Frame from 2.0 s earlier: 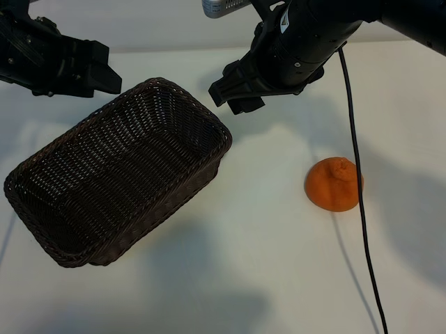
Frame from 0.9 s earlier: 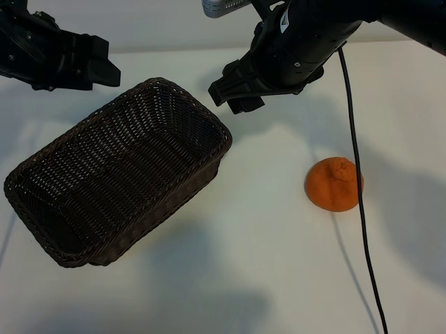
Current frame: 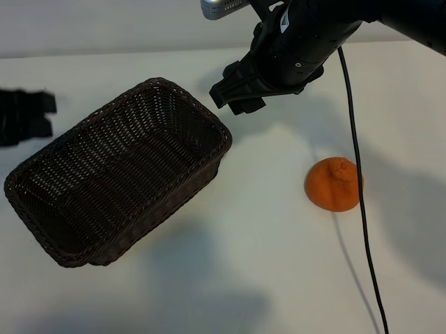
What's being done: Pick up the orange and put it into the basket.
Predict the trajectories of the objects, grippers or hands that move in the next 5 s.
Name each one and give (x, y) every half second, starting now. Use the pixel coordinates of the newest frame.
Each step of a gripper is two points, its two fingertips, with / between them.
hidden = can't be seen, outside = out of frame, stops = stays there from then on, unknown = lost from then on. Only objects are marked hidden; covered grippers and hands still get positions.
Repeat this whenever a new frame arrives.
dark brown wicker basket: (117, 172) (117, 172) (117, 172) (117, 173) (117, 173) (125, 176) (132, 178) (139, 171) (146, 153) (152, 135) (162, 127)
robot's left gripper: (15, 135)/(49, 128) (9, 208)/(42, 195) (13, 234)/(45, 219) (23, 242)/(52, 226) (40, 241)/(63, 228) (53, 228)/(62, 222) (45, 219)/(54, 215) (66, 200)/(74, 197) (59, 180)/(67, 177) (70, 157)/(78, 155) (96, 138)/(103, 136)
robot's right gripper: (235, 105)/(270, 88) (235, 105)/(270, 88) (236, 106)/(270, 88) (236, 106)/(270, 89) (237, 107)/(271, 90) (238, 109)/(271, 91) (238, 109)/(271, 91) (238, 110)/(272, 92) (241, 114)/(274, 95) stops

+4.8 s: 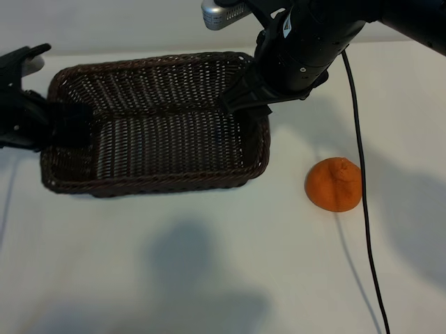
dark brown wicker basket: (156, 124) (172, 132) (184, 139) (187, 143) stops
robot's left gripper: (78, 141)/(86, 139) (111, 147)/(118, 146) (112, 149)/(119, 147) (107, 155)/(130, 148) (101, 154)/(129, 146) (73, 138)/(104, 131) (62, 101)/(95, 94) (63, 88)/(95, 81) stops
robot's right gripper: (241, 115)/(275, 97) (241, 115)/(275, 97) (241, 115)/(275, 97) (241, 115)/(275, 97) (242, 115)/(275, 97) (242, 116)/(276, 98) (242, 116)/(275, 98) (256, 108)/(288, 90) (330, 92)/(366, 76) (331, 159)/(363, 146) (318, 167)/(349, 156)

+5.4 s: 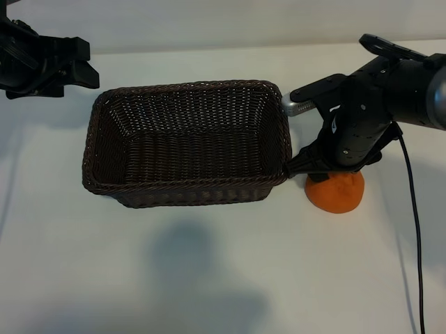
orange: (334, 186) (334, 186) (336, 176) (342, 147) (308, 132) (261, 125) (220, 129) (207, 142) (205, 152) (204, 160) (204, 161)
robot's left gripper: (63, 88)/(96, 80) (63, 88)/(95, 80) (63, 87)/(95, 79) (70, 84)/(101, 76) (72, 83)/(103, 75) (72, 83)/(103, 75) (72, 85)/(103, 77) stops
robot's right gripper: (313, 179)/(343, 169) (326, 176)/(331, 174) (331, 166)/(336, 164) (343, 134)/(348, 132) (306, 110)/(311, 109) (267, 102)/(272, 100) (203, 111)/(208, 109) (198, 123)/(202, 121) (202, 150)/(205, 147) (186, 153)/(214, 136) (184, 126)/(214, 108)

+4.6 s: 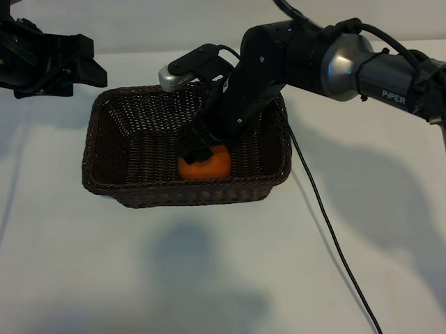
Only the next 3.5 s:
robot's left gripper: (73, 88)/(104, 79) (73, 88)/(104, 79) (75, 86)/(106, 77) (85, 86)/(116, 77) (96, 85)/(126, 77) stops
robot's right gripper: (187, 157)/(217, 138) (188, 108)/(219, 91) (209, 83)/(242, 67) (223, 78)/(257, 61) (224, 101)/(256, 84) (224, 100)/(256, 83) (227, 98)/(258, 80) (227, 97)/(259, 80)

